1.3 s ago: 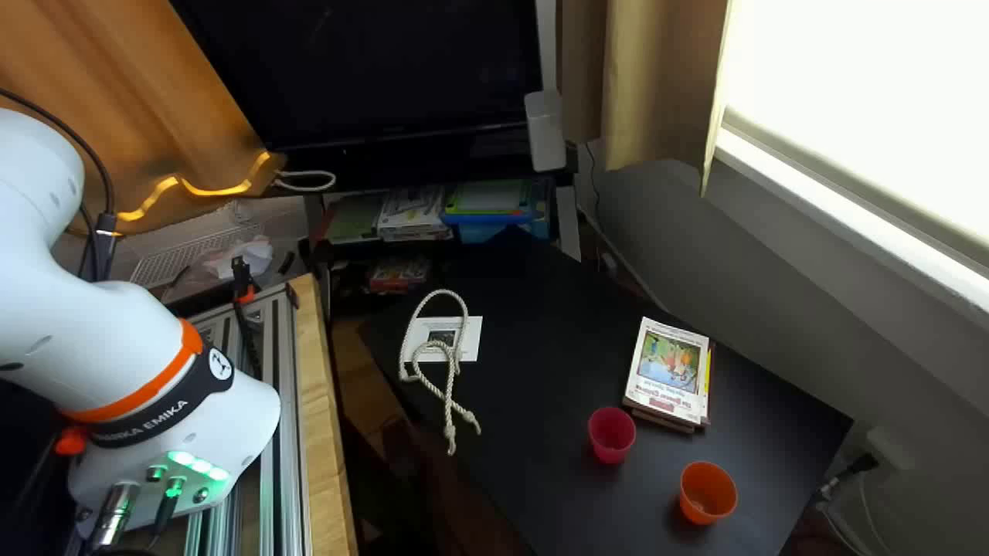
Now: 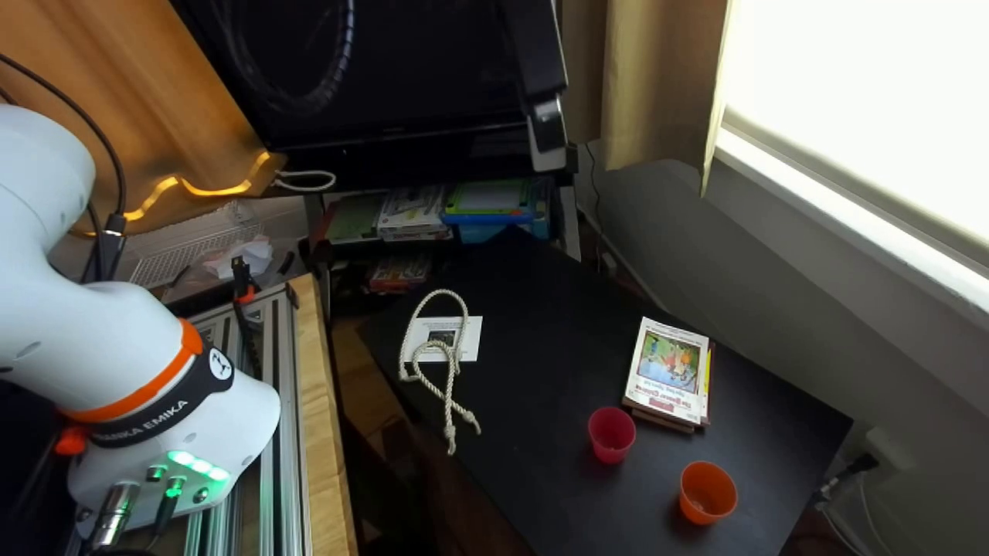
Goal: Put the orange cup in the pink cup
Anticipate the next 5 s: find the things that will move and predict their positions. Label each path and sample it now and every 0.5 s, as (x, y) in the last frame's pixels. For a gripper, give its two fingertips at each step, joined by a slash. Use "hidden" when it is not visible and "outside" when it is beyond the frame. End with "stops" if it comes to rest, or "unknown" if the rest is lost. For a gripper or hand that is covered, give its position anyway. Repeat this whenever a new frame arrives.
gripper: (558, 149)/(539, 117) (598, 244)/(590, 194) (601, 241)/(595, 191) (587, 366)/(611, 306) (593, 404)/(625, 346) (607, 419)/(647, 362) (613, 470)/(665, 431) (630, 494)/(684, 467) (650, 502)/(702, 476) (654, 502)/(706, 476) (651, 510)/(700, 484)

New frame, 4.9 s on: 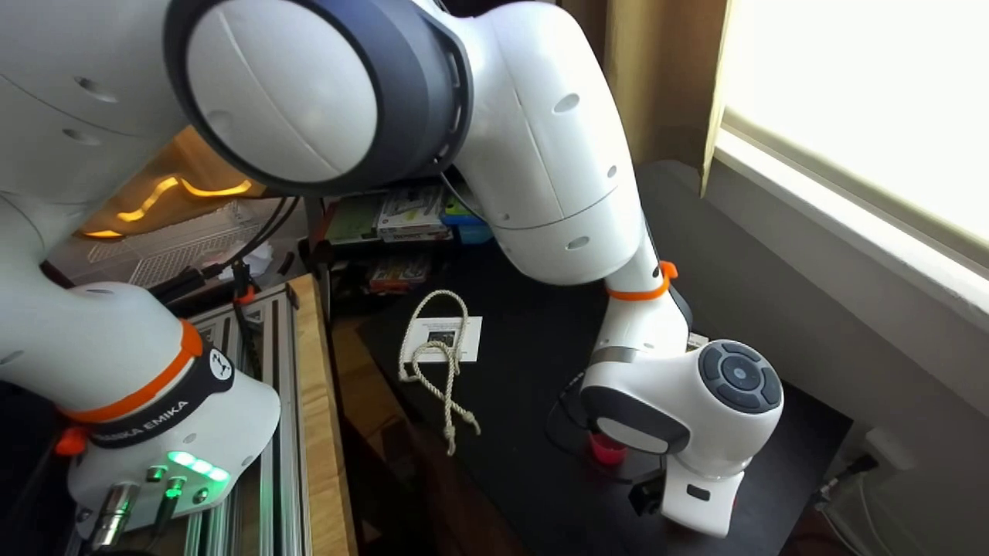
gripper: (652, 508)/(701, 482) (660, 511)/(692, 494) (679, 504)/(684, 502) (681, 491)/(684, 490) (643, 458)/(645, 456) (625, 449)/(627, 447) (609, 434)/(611, 432) (599, 426)/(601, 424) (600, 427)/(602, 425) (599, 434)/(611, 418) (600, 443)/(630, 403)

